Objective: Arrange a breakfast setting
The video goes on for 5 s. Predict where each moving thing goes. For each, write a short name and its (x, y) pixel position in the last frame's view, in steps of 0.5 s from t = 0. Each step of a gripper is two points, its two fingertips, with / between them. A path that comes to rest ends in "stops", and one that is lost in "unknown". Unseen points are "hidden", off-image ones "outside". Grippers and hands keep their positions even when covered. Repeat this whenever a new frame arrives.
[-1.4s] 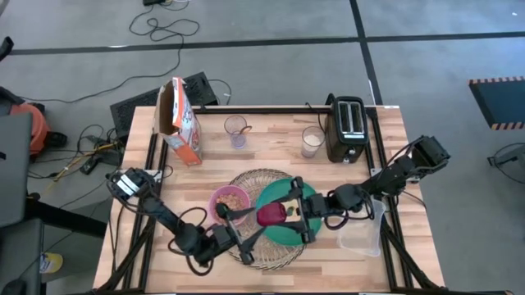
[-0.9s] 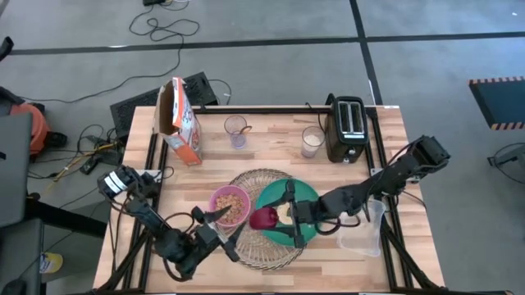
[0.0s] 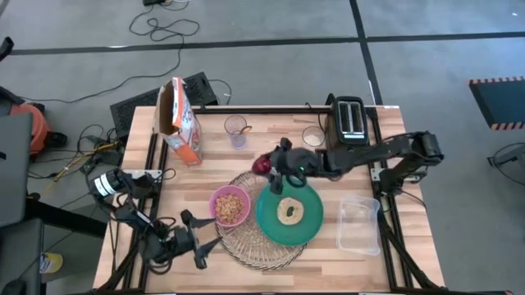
red apple: (263, 166) (262, 169) (260, 173) stops
robot's left gripper: (217, 221)/(223, 237) (218, 219)/(223, 234) (218, 219)/(223, 235) (218, 219)/(223, 235) (218, 219)/(223, 235) (213, 214)/(221, 229) (215, 220)/(221, 237) (239, 236)/(243, 251) (191, 216)/(197, 225) (205, 198)/(208, 208) (214, 203)/(216, 213)
robot's right gripper: (257, 174)/(261, 159) (251, 179)/(254, 166) (252, 182)/(255, 169) (253, 185)/(256, 169) (255, 182)/(258, 165) (269, 196)/(270, 177) (287, 223)/(283, 203) (289, 229)/(285, 209) stops

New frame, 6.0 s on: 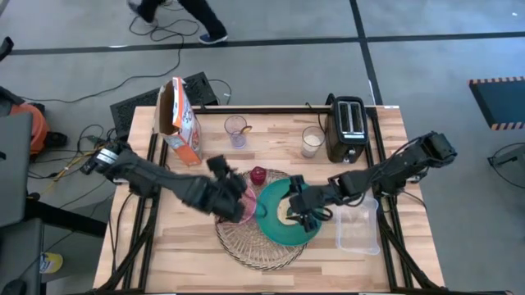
gold spoon: (242, 133) hidden hidden hidden hidden hidden hidden hidden hidden hidden (221, 175)
robot's left gripper: (236, 169)/(241, 180) (240, 129)/(245, 138) (244, 126)/(248, 135) (243, 122)/(248, 131) (246, 123)/(249, 129) (246, 125)/(247, 127) (245, 123)/(246, 124) (248, 120)/(248, 120) (247, 110)/(247, 110) (243, 104)/(243, 104) (228, 143)/(228, 143)

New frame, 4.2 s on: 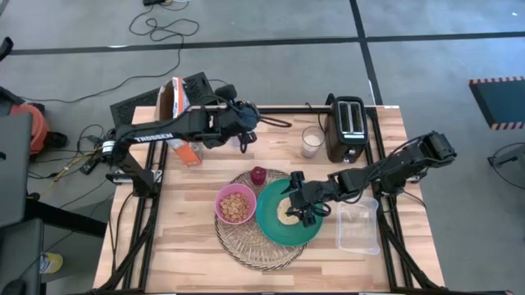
gold spoon: hidden hidden (217, 183) (203, 210) (203, 220) (207, 220) (208, 217) stops
robot's left gripper: (247, 105)/(247, 105) (242, 117)/(242, 117) (219, 159)/(219, 159) (201, 187)/(201, 187) (201, 196)/(201, 196) (206, 198)/(206, 198) (210, 194)/(210, 194) (208, 189)/(211, 191) (207, 188)/(211, 192) (214, 184)/(216, 189) (231, 182)/(231, 185)
robot's right gripper: (285, 213)/(281, 194) (285, 213)/(281, 194) (285, 213)/(282, 194) (283, 213)/(279, 194) (282, 213)/(278, 193) (282, 213)/(278, 193) (281, 213)/(277, 193) (281, 213)/(277, 193) (281, 213)/(277, 193) (280, 213)/(277, 193) (290, 195)/(288, 178)

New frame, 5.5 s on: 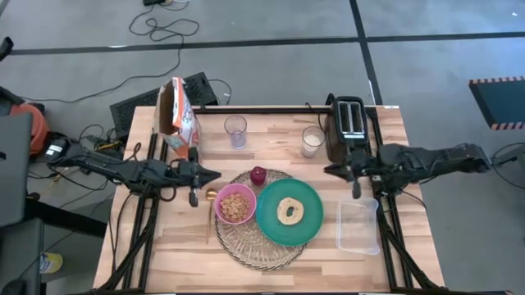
robot's left gripper: (222, 176)/(222, 176) (213, 172)/(213, 172) (210, 173)/(210, 173) (203, 174)/(203, 174) stops
robot's right gripper: (323, 172)/(323, 169) (339, 169)/(339, 167) (334, 168)/(334, 167) (328, 174)/(328, 173) stops

